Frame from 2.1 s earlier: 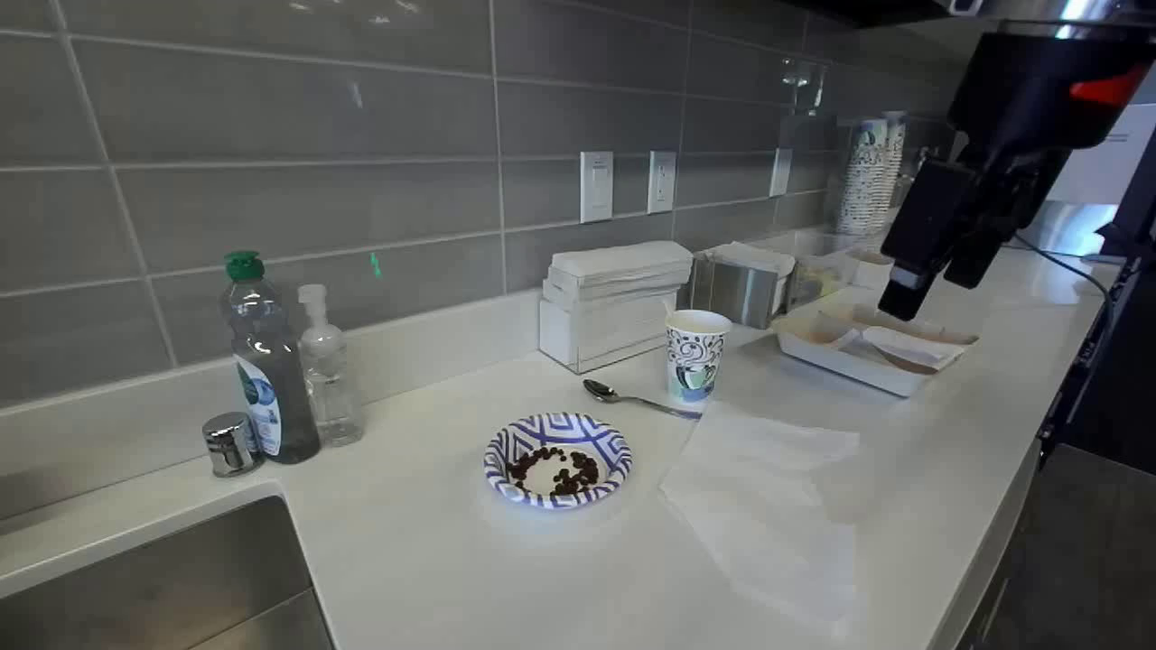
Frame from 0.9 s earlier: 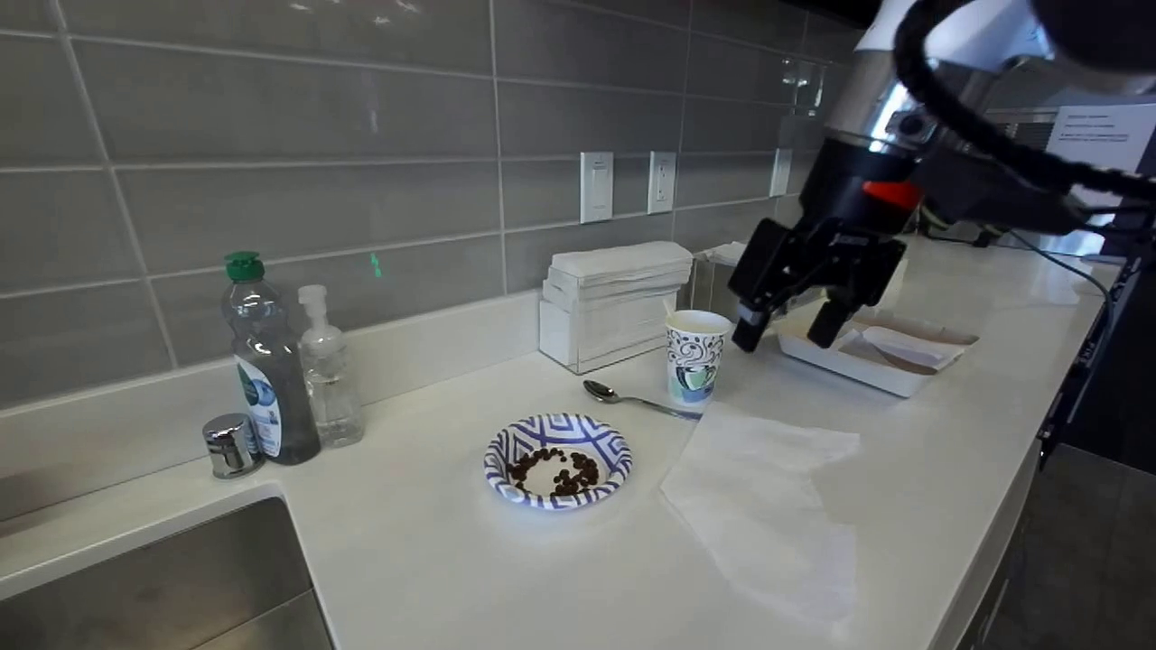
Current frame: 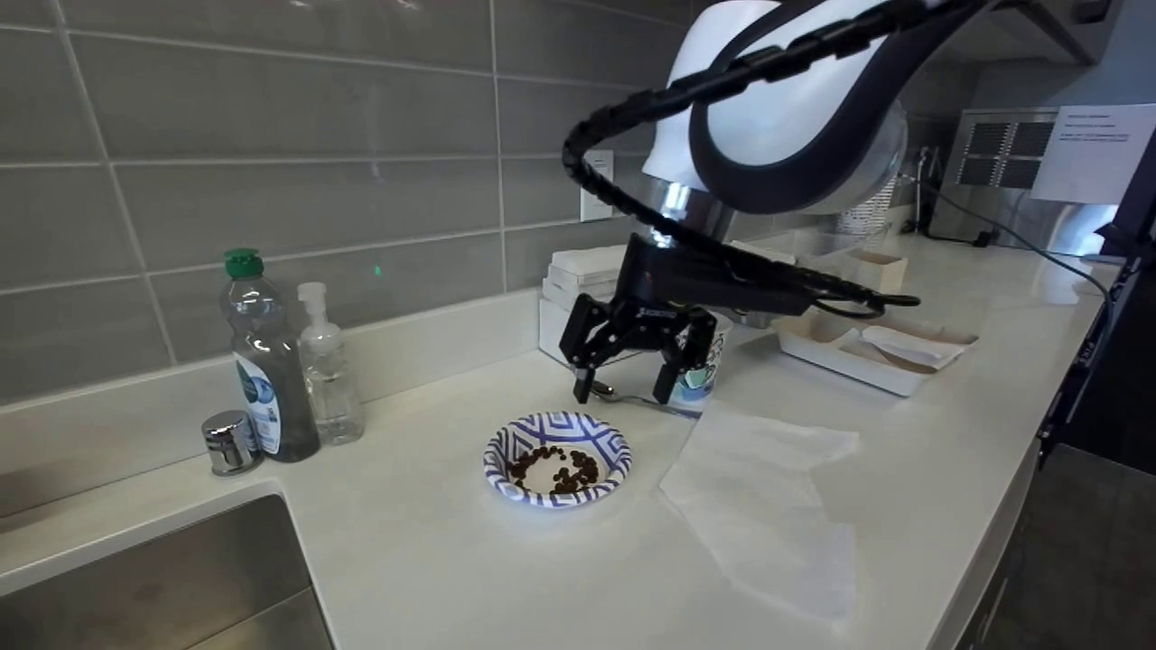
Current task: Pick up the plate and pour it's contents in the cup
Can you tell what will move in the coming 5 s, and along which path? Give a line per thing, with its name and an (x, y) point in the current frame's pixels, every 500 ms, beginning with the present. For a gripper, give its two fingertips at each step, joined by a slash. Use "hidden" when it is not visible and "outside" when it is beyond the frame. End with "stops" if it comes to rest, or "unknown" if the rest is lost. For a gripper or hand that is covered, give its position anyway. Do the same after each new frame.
gripper: (657, 400)/(585, 401) (603, 419)/(521, 424) (580, 428)/(497, 434) (579, 427)/(494, 438) (560, 432)/(476, 454) (532, 447)/(456, 470) (519, 450)/(468, 469) (528, 454)/(481, 474) (528, 474)/(493, 490) (524, 477)/(495, 490) (515, 471)/(492, 482)

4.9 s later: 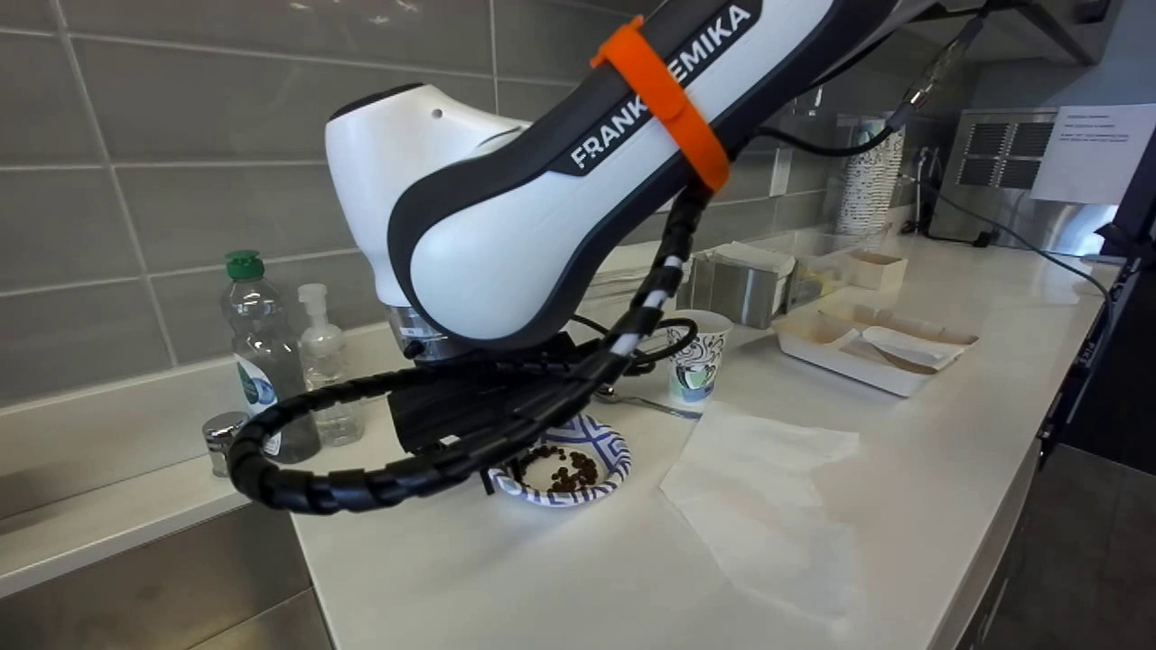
blue and white paper bowl: (558, 459) (560, 460) (564, 457) (557, 448) (563, 407) (584, 345) (623, 305) (654, 290) (685, 302) (712, 305) (713, 300)
small brown beans: (556, 469) (558, 471) (562, 468) (555, 459) (560, 419) (577, 351) hidden hidden hidden hidden hidden
gripper: (515, 472)/(493, 482) (521, 469)/(491, 484) (515, 470)/(498, 479) (507, 462)/(503, 464) (512, 414)/(508, 416) (528, 349)/(525, 351) (566, 299)/(562, 300) (597, 275)/(593, 276) (628, 283)/(624, 283) (657, 285)/(653, 285) (662, 281)/(658, 281)

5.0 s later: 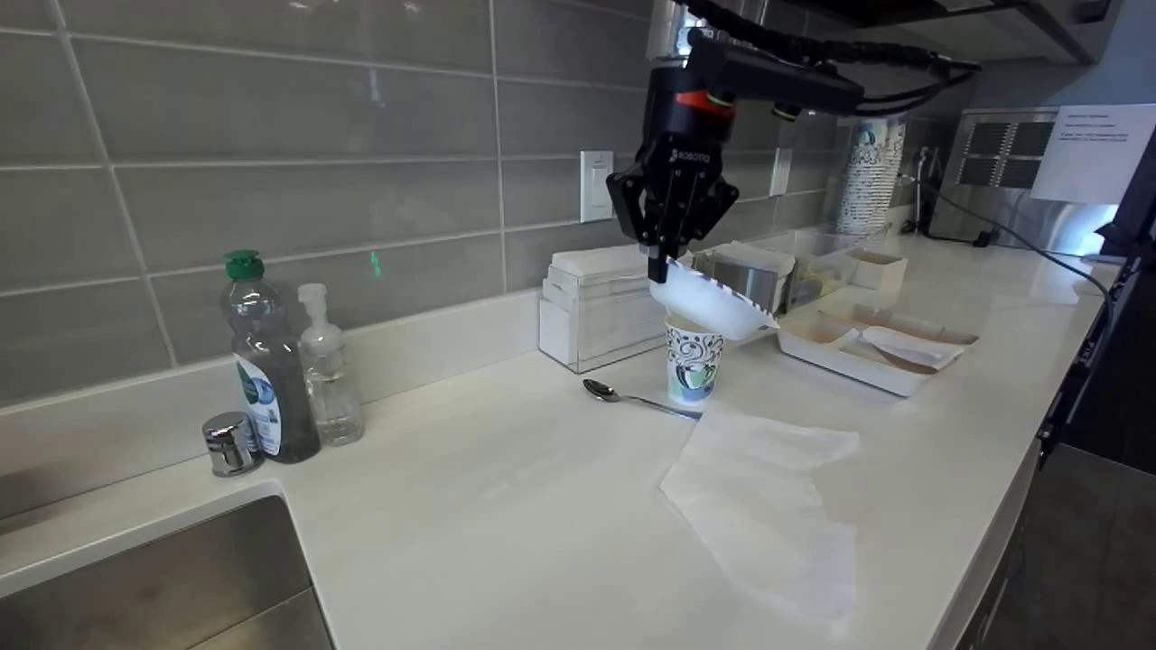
blue and white paper bowl: (713, 300) (716, 294) (699, 294) (683, 289) (674, 282) (671, 277) (667, 272) stops
gripper: (662, 281)/(658, 281) (677, 274)/(674, 274) (657, 281)/(654, 281) (646, 273)/(643, 272) (640, 263)/(637, 262) (639, 258)/(636, 257) (637, 250)/(634, 248) (635, 241)/(633, 239) (640, 241)/(637, 239) stops

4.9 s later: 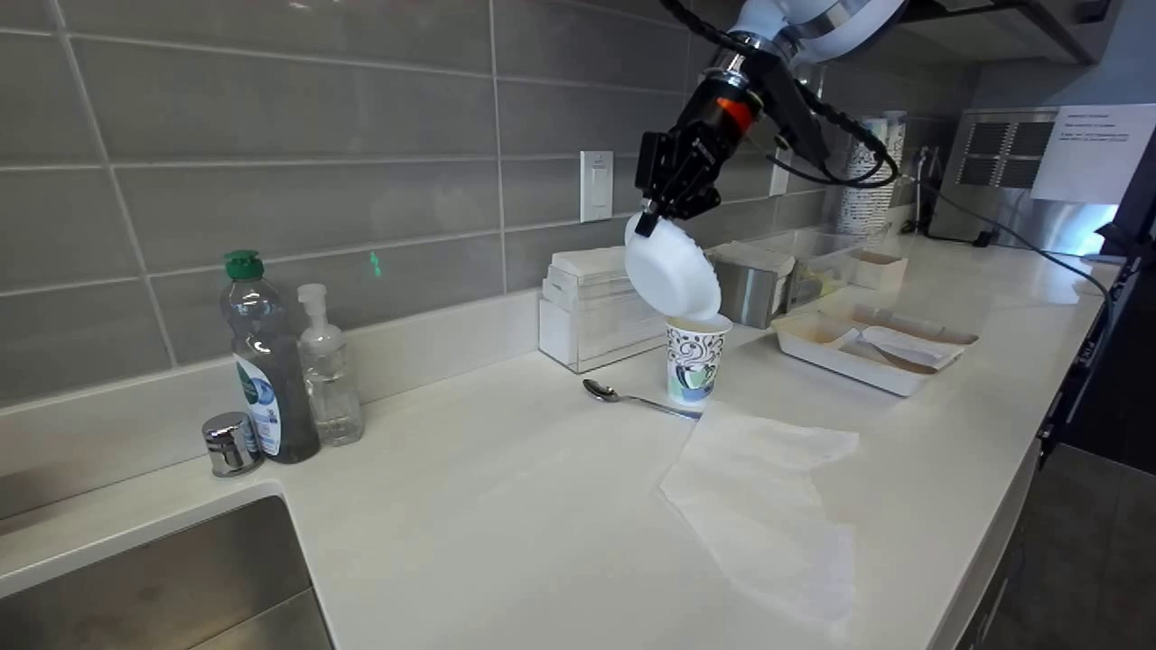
gripper: (646, 241)/(643, 239) (652, 238)/(649, 236) (650, 233)/(648, 231) (659, 229)/(657, 227) (666, 227)/(664, 224) (667, 224)/(665, 221) (670, 227)/(669, 224) (668, 230)/(667, 227) (669, 224)/(668, 221) (674, 218)/(673, 215) (676, 215)/(675, 212)

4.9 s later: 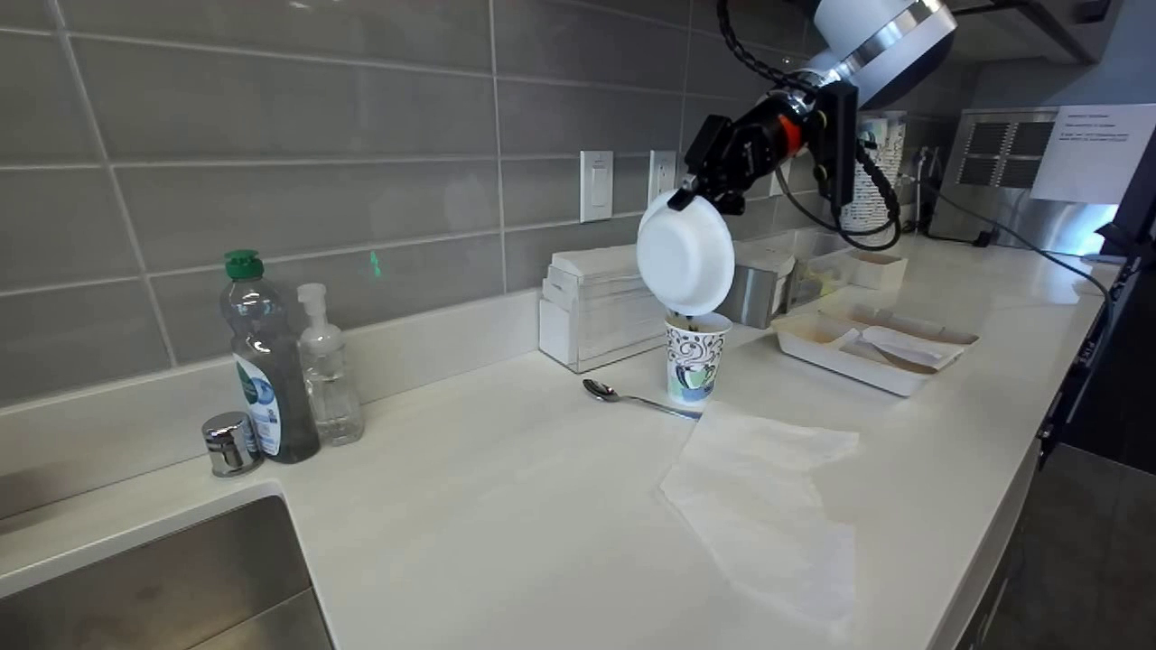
blue and white paper bowl: (686, 253) (688, 251) (690, 247) (693, 242) (695, 236) (695, 233) (670, 249) (640, 283) (613, 318) (586, 358) (556, 398)
gripper: (676, 216)/(674, 213) (678, 213)/(677, 210) (683, 207)/(682, 204) (686, 202)/(686, 199) (691, 195)/(691, 191) (694, 192)/(693, 188) (665, 209)/(664, 205) (607, 260)/(606, 258) (592, 303)/(591, 303) (574, 356)/(573, 357) (541, 416)/(540, 420)

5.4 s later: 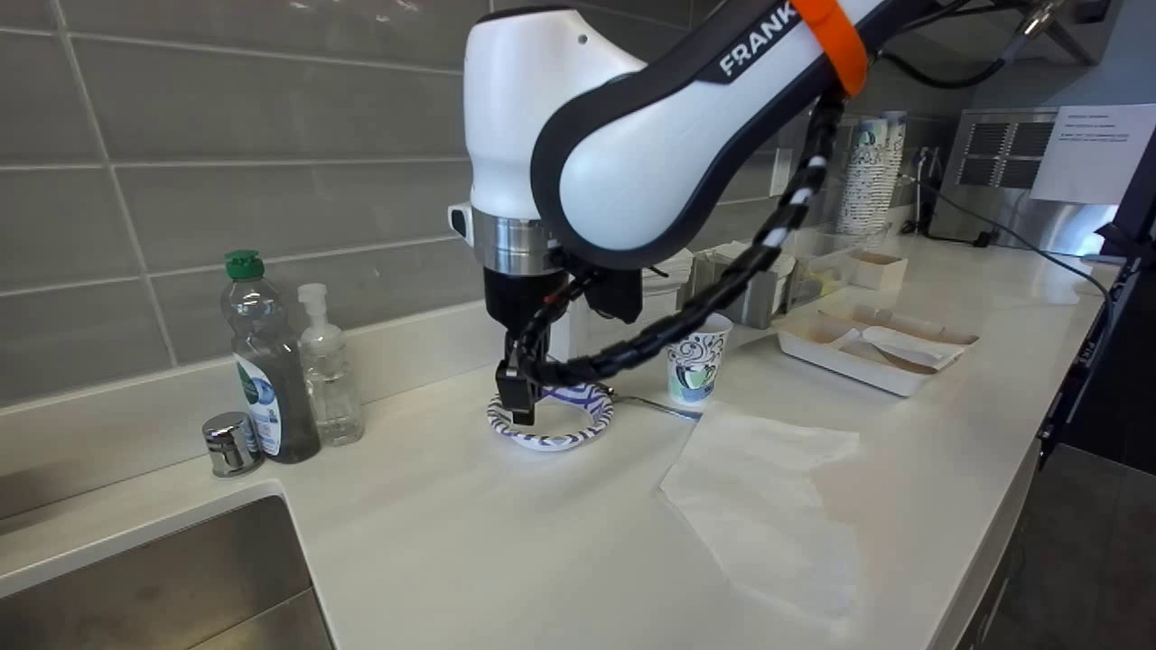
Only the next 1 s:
gripper: (532, 392)/(525, 418) (575, 296)/(541, 329) (667, 234)/(624, 245)

